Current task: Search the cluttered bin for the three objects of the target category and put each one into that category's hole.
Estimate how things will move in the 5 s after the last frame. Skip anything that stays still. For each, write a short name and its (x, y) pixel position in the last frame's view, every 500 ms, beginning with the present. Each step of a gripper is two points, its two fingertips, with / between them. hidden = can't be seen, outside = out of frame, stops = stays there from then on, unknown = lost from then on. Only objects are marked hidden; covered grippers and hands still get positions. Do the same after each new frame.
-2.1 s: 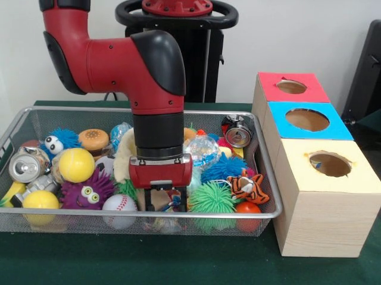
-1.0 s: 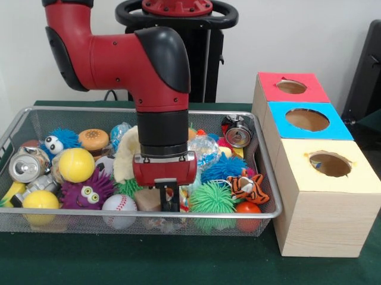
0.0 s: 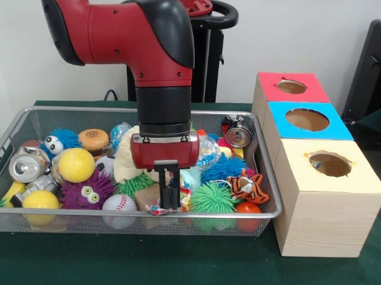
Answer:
crumpled colorful paper: (170, 202) (176, 195) (180, 200) stops
gripper: (169, 208)/(169, 208) (167, 206)/(167, 206) (168, 183)/(168, 183) (171, 170)/(171, 170) (170, 189)/(166, 190) (183, 191)/(156, 193) (198, 188)/(171, 191) (205, 183)/(180, 185) (199, 182)/(174, 185) (197, 184)/(172, 186) (194, 185)/(170, 187)

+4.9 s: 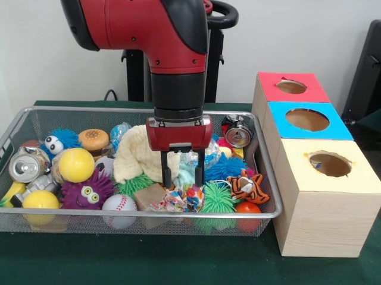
crumpled colorful paper: (180, 200) (174, 203) (170, 205) (170, 205) (170, 206) (170, 207) (178, 208) (184, 208) (182, 209) (171, 208) (169, 208)
gripper: (194, 185)/(170, 187) (190, 186)/(167, 187) (182, 189)/(159, 190) (169, 191)/(145, 192) (166, 197)/(142, 198) (183, 203)/(159, 205) (205, 207)/(181, 211) (218, 206)/(194, 210) (213, 204)/(190, 207) (194, 200)/(171, 202) (175, 201)/(151, 202)

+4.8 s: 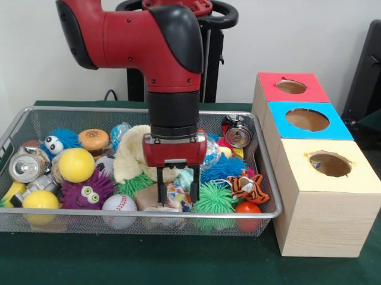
crumpled colorful paper: (170, 208) (168, 208) (171, 207) (179, 209) (174, 206) stops
gripper: (189, 201)/(166, 202) (170, 202)/(146, 203) (187, 211)/(163, 214) (207, 214)/(184, 219) (219, 212)/(196, 217) (208, 214)/(208, 214) (213, 213)/(205, 215) (223, 211)/(200, 216) (218, 209)/(194, 214) (208, 207)/(184, 211) (202, 207)/(178, 210)

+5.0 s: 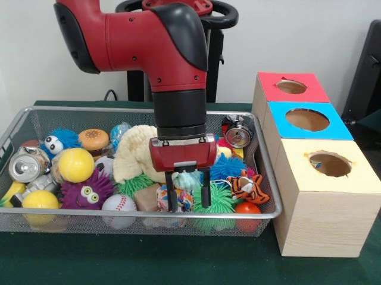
gripper: (201, 207)/(177, 210) (184, 206)/(160, 208) (168, 205)/(145, 205) (165, 204)/(142, 205) (168, 210)/(145, 212) (178, 214)/(157, 216) (168, 217)/(168, 217) (172, 217)/(172, 217) (177, 211)/(177, 211) (182, 175)/(182, 175) (183, 163)/(183, 163)

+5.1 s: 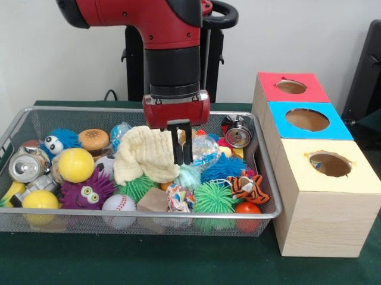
gripper: (183, 164)/(183, 164) (193, 178)/(186, 179) (216, 181)/(190, 184) (211, 181)/(185, 184) (190, 181)/(164, 182) (179, 183)/(155, 184) (179, 188)/(154, 189) (184, 191)/(160, 193) (188, 192)/(163, 194) (196, 192)/(172, 194) (201, 195)/(178, 198)

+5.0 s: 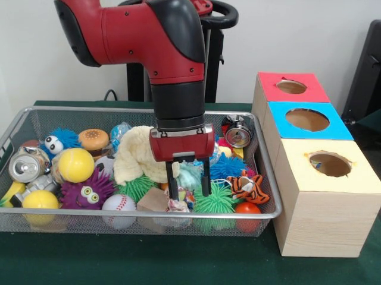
crumpled colorful paper: (178, 207) (177, 207) (177, 208) (177, 207) (177, 207) (177, 207) (176, 208) (179, 209) (183, 211) (184, 208) (186, 199)
gripper: (201, 195)/(178, 198) (202, 197)/(179, 200) (196, 201)/(172, 203) (181, 200)/(157, 201) (177, 201)/(153, 203) (178, 206)/(154, 208) (182, 206)/(159, 208) (185, 208)/(182, 209) (187, 210)/(187, 210) (187, 207)/(187, 207) (189, 189)/(189, 189)

